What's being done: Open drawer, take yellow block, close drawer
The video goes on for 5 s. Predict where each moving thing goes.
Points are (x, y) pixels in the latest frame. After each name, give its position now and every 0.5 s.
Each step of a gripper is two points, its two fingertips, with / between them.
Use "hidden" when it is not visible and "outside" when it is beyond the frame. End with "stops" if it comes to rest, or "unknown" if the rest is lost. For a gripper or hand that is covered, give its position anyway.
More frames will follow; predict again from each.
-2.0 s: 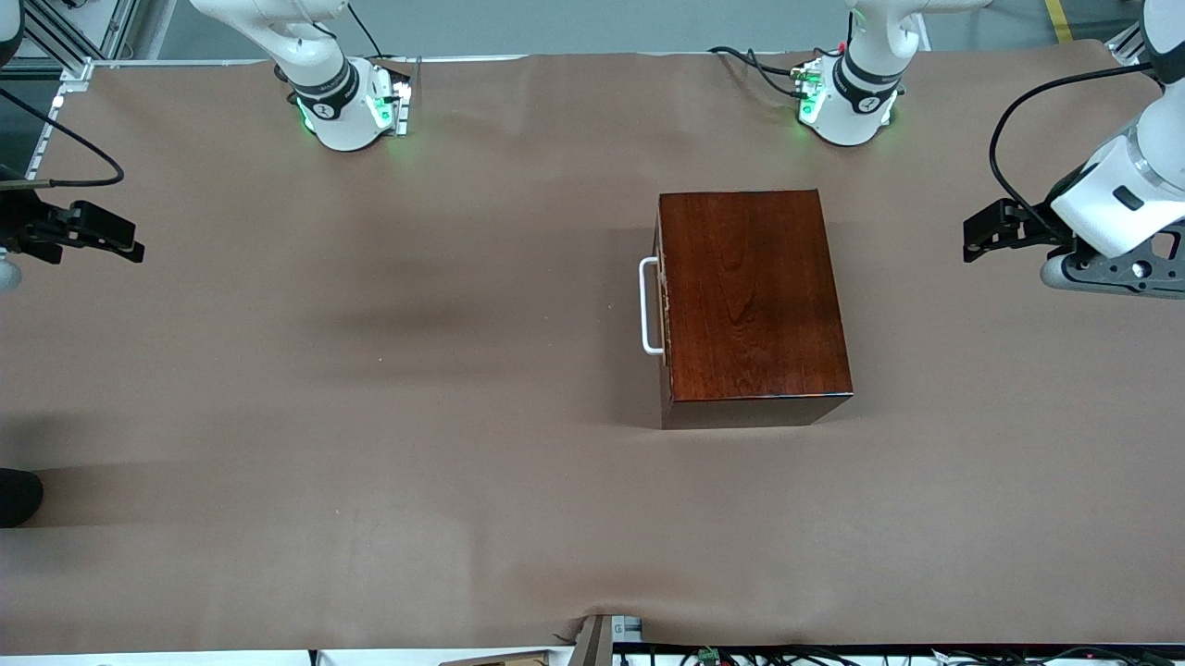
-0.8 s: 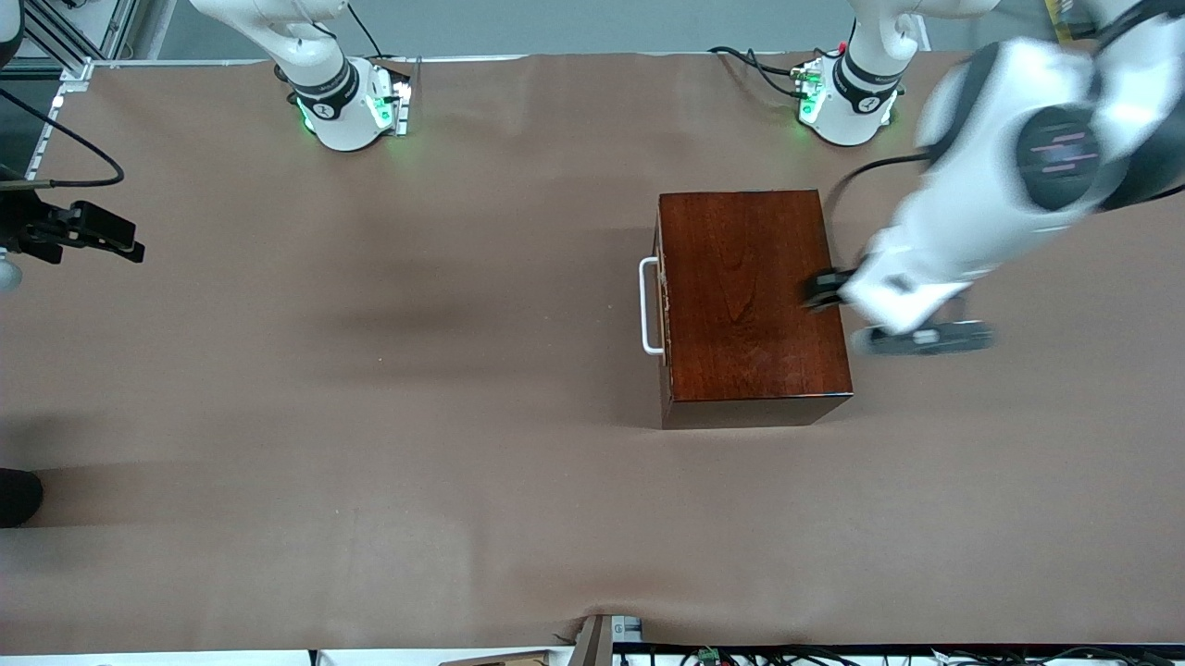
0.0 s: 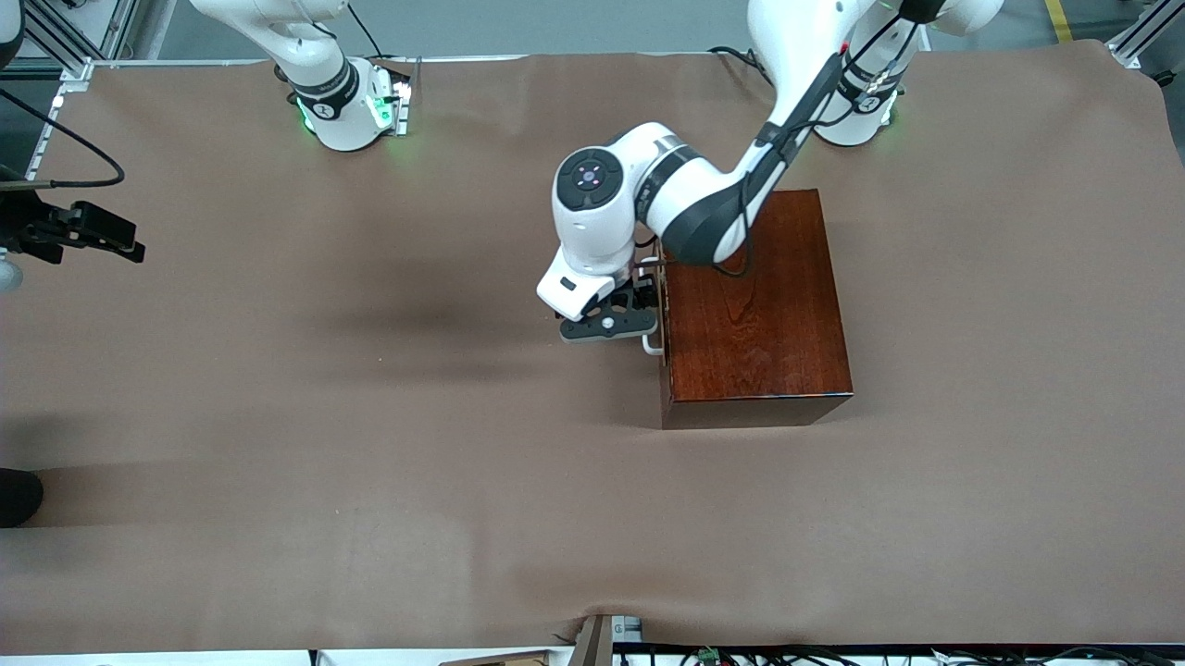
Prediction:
wooden drawer with white handle: (739, 305) (739, 305) (739, 305) (738, 305) (731, 307) (711, 310) (698, 311) (690, 311) (683, 312) (677, 312) (671, 313)
yellow block: hidden hidden hidden hidden hidden hidden (667, 344) (662, 344) (656, 344) (649, 344) (643, 344)
robot's left gripper: (580, 322)/(635, 315) (599, 306)/(651, 298) (596, 298)/(646, 291) (597, 296)/(645, 289) (587, 306)/(636, 295) (564, 309)/(614, 299) (554, 309)/(605, 301) (523, 307)/(575, 302) stops

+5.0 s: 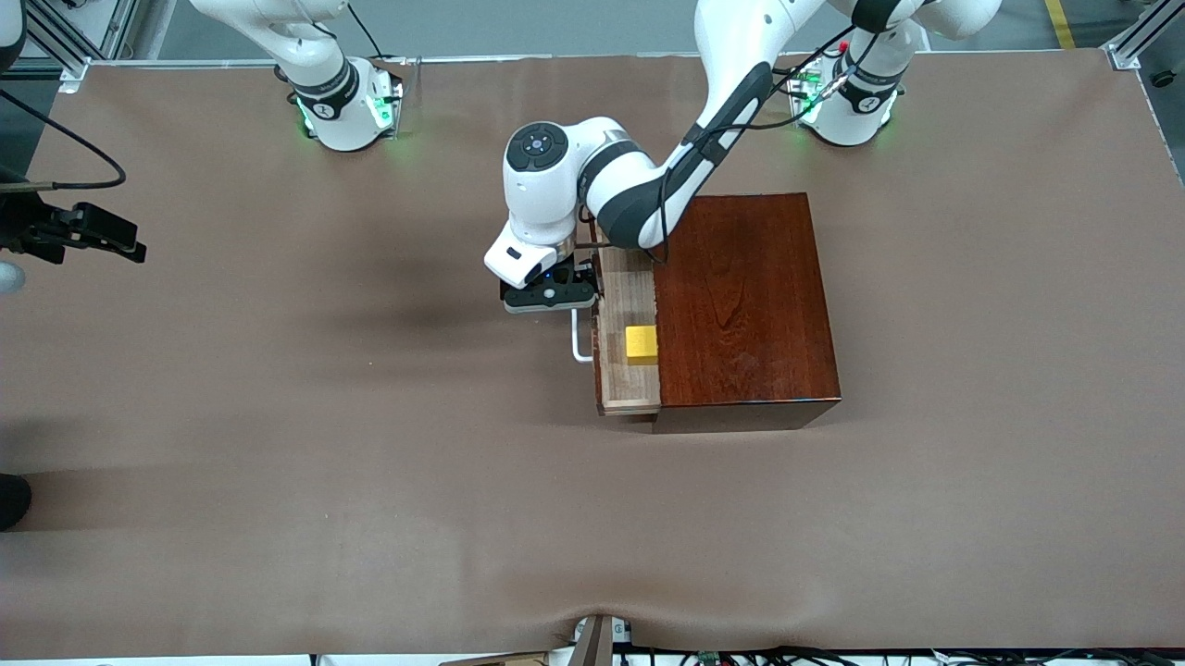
robot's left gripper: (523, 307)/(575, 302) (521, 307)/(574, 303) (521, 307)/(574, 303) (521, 307)/(574, 303) (521, 307)/(573, 303) (517, 337)/(572, 340) (516, 356)/(572, 361) (516, 354)/(573, 358) (543, 362)/(603, 360) (549, 358)/(608, 355) (563, 360)/(622, 355)
robot's right gripper: (65, 256)/(140, 255) (65, 256)/(140, 255) (65, 256)/(140, 255) (65, 256)/(140, 255) (65, 256)/(140, 255) (65, 256)/(140, 255) (65, 256)/(140, 255) (65, 256)/(140, 255) (68, 257)/(142, 256) (107, 253)/(175, 262) (110, 253)/(178, 262)

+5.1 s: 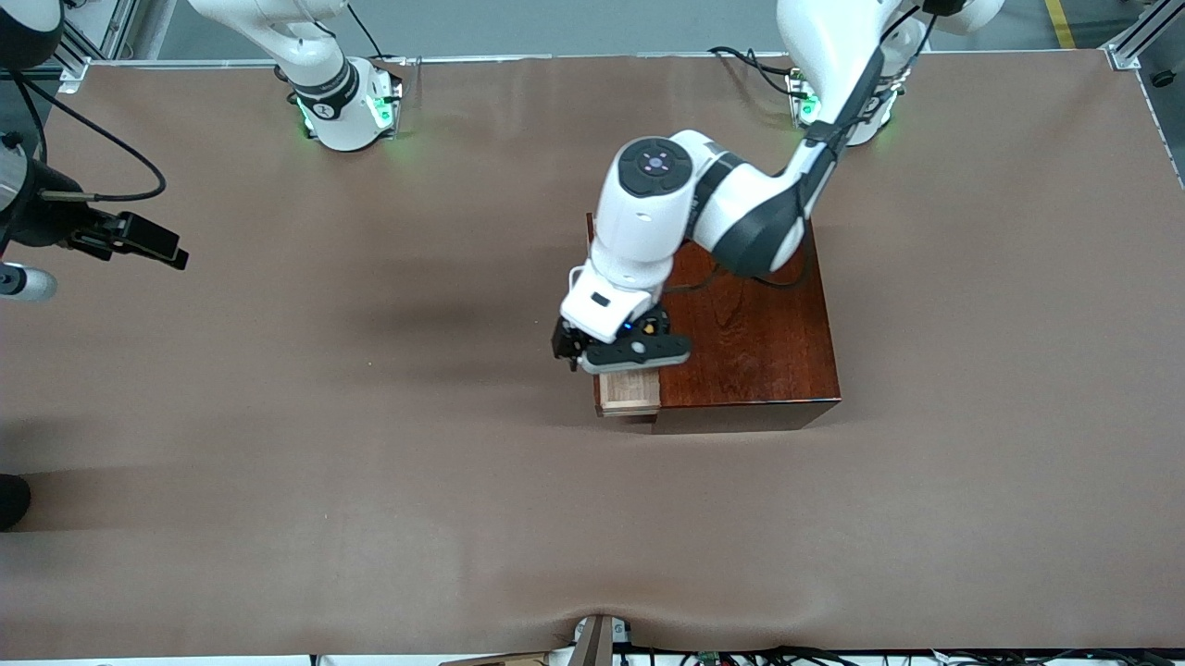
yellow block: hidden (641, 346) (641, 346) (641, 346) (641, 346) (641, 346) (641, 346) (641, 346) (640, 346) (628, 345) (583, 327)
robot's left gripper: (572, 366)/(632, 359) (559, 353)/(617, 345) (696, 441)/(747, 414) (907, 503)/(944, 460) (994, 476)/(1041, 439) (993, 468)/(1043, 434) (992, 467)/(1042, 433) (991, 466)/(1040, 433) (990, 466)/(1040, 433) (985, 466)/(1035, 433) (954, 457)/(1006, 427)
robot's right gripper: (114, 253)/(182, 262) (210, 251)/(268, 280) (354, 256)/(393, 303) (502, 263)/(518, 320) (599, 275)/(607, 329) (615, 307)/(619, 359) (631, 312)/(635, 361) (637, 319)/(640, 367) (638, 332)/(641, 368) (627, 336)/(628, 365) (596, 316)/(599, 350)

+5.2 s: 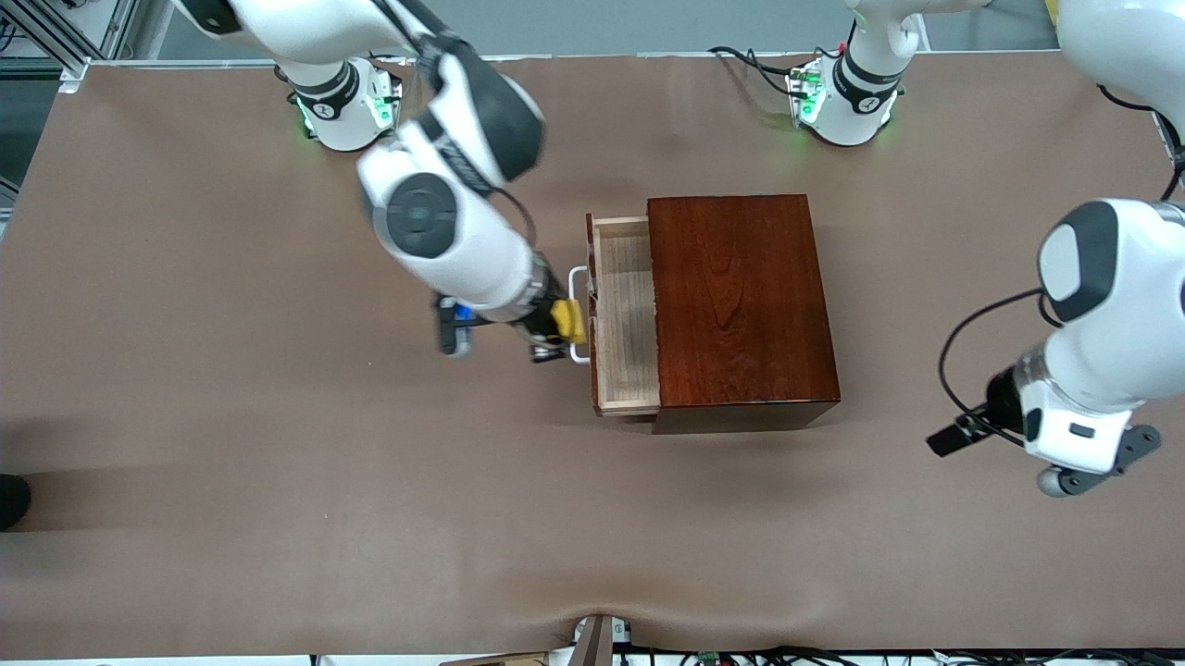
wooden drawer with white handle: (668, 313) (668, 313) (668, 313) (668, 313) (669, 313) (675, 312) (694, 310) (726, 309) stops
yellow block: (568, 322) (327, 336) (159, 390) (140, 421) (99, 372) (117, 323) (142, 307) (170, 307) stops
robot's left gripper: (935, 447)/(987, 417) (772, 400)/(819, 362) (618, 326)/(662, 289) (556, 328)/(583, 283) (561, 333)/(563, 283) (589, 340)/(586, 290) (603, 341)/(599, 291) (640, 343)/(634, 294) (649, 348)/(643, 299) (662, 373)/(663, 318) (858, 472)/(855, 406)
robot's right gripper: (559, 308)/(564, 343) (318, 328)/(341, 357) (136, 387)/(169, 400) (121, 424)/(155, 429) (74, 379)/(106, 378) (101, 316)/(128, 312) (131, 305)/(157, 303) (156, 306)/(182, 307) (121, 310)/(167, 312) (52, 319)/(117, 317) (70, 270)/(146, 266)

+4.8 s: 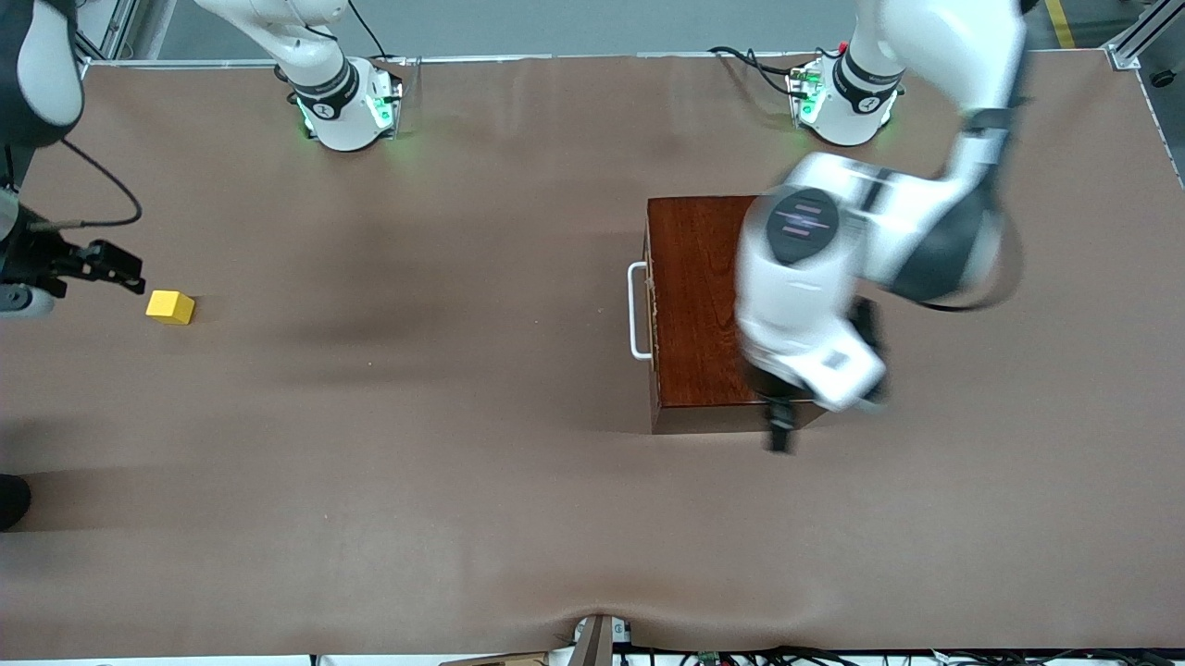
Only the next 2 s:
robot's left gripper: (776, 443)/(775, 381) (962, 467)/(966, 400) (1000, 380)/(1033, 333) (994, 293)/(1055, 270) (980, 229)/(1057, 232)
robot's right gripper: (66, 290)/(139, 287) (61, 257)/(140, 253) stops

